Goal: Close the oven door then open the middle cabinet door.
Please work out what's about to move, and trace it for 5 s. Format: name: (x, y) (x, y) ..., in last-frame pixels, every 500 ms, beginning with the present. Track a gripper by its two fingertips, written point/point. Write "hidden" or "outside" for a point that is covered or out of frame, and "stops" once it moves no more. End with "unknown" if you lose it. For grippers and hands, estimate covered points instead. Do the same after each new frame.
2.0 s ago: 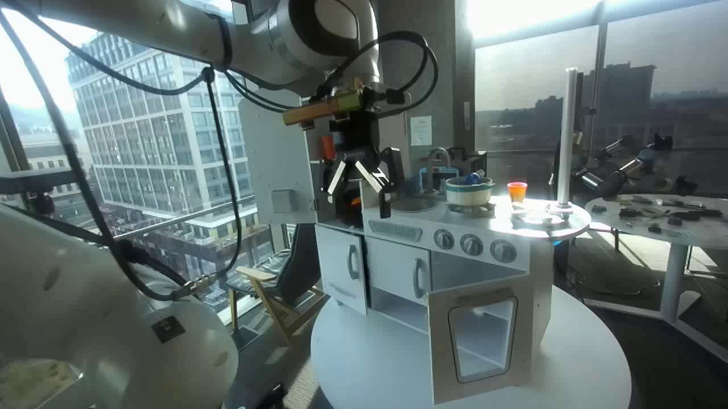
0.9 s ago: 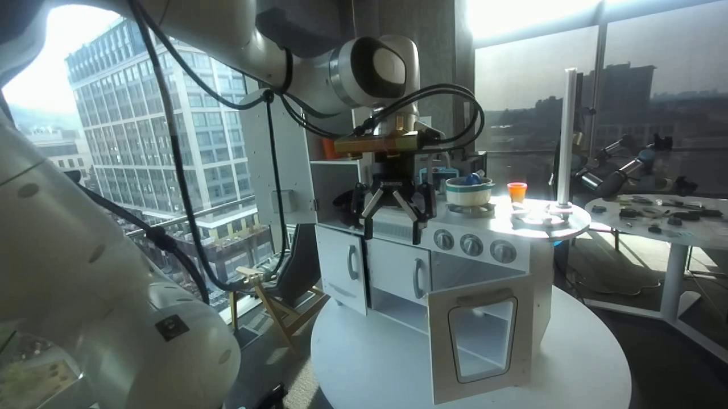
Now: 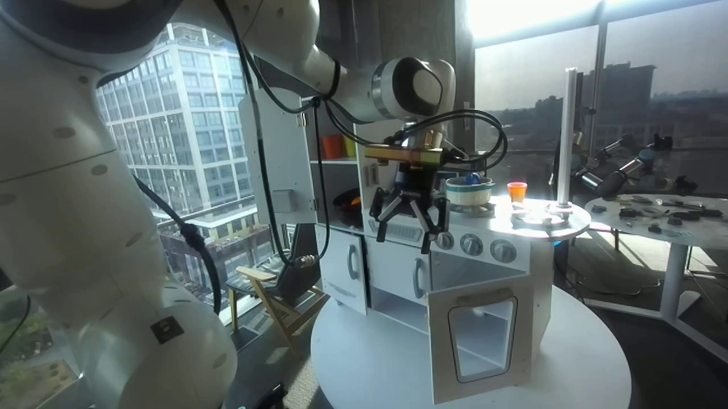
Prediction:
white oven door with window: (481, 337) (481, 337) (481, 337) (481, 337) (481, 337) (478, 329) (474, 321) (475, 318) stops
gripper: (426, 254)/(384, 244) (425, 256)/(383, 245) (457, 270)/(415, 258) (495, 302)/(454, 284) (511, 319)/(472, 299) (493, 311)/(458, 292) (466, 306)/(437, 284) (455, 302)/(427, 281) (451, 290)/(424, 273) (439, 304)/(410, 287) (420, 317)/(389, 304)

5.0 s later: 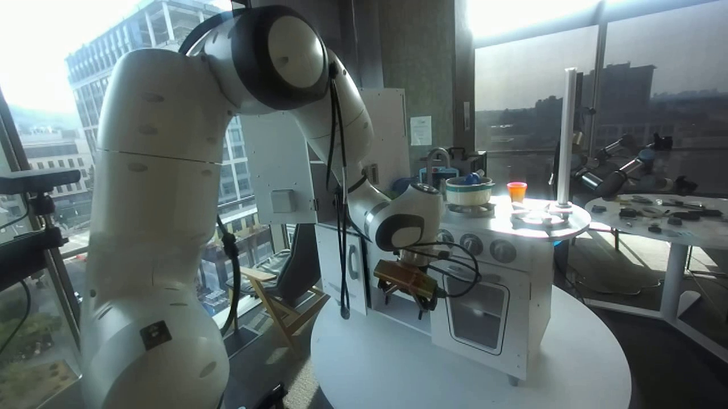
gripper: (420, 317)/(389, 304) (404, 297)/(374, 291) (410, 275)/(382, 272) (427, 298)/(399, 292) (425, 286)/(397, 281) (417, 278)/(390, 274) (416, 277)/(388, 275) (405, 291)/(375, 291) (388, 322)/(356, 320) (396, 319)/(364, 313) (413, 338)/(383, 326)

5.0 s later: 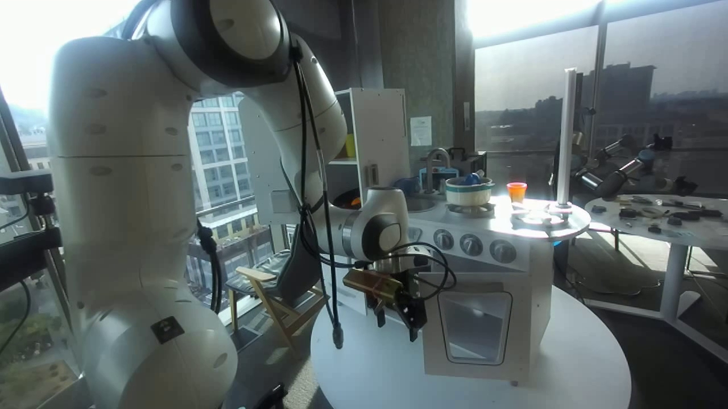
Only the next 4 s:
white oven door with window: (474, 326) (475, 322) (476, 317) (479, 312) stops
small white cabinet door with gray handle: (388, 278) (388, 278) (388, 278) (388, 278) (387, 279) (373, 281) (351, 283) (338, 279) (337, 278)
gripper: (413, 338)/(383, 326) (426, 321)/(404, 303) (440, 323)/(426, 303) (453, 306)/(442, 285) (436, 295)/(419, 274) (405, 307)/(385, 288) (383, 318)/(360, 303) (368, 304)/(343, 293) (365, 293)/(339, 285)

